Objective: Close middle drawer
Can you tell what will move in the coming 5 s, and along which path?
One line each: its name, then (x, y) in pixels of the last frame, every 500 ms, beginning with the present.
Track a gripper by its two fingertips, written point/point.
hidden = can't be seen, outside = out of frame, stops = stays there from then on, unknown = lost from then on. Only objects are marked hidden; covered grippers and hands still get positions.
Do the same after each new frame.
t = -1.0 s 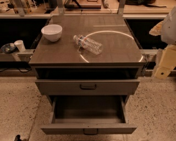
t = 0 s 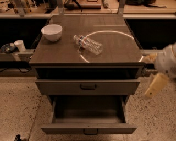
robot gripper with yellow fingers: (142, 59)/(145, 97) (136, 84)/(135, 117) (133, 90)/(130, 122) (121, 100)/(117, 134) (114, 100)/(109, 136) (110, 101)/(107, 133) (112, 114)/(111, 132) (115, 127)/(116, 132) (116, 132)/(117, 134) (114, 132)/(115, 135) (114, 131)/(114, 134)

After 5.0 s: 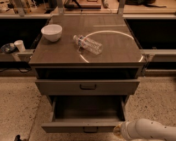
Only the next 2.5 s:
gray drawer with black handle: (89, 114) (89, 110) (89, 107) (89, 103) (89, 100) (89, 97)
robot gripper with yellow fingers: (114, 131)/(114, 134) (113, 125)/(114, 136) (113, 119)/(114, 139) (113, 113)/(114, 139) (115, 106)/(114, 134) (117, 102)/(114, 131)

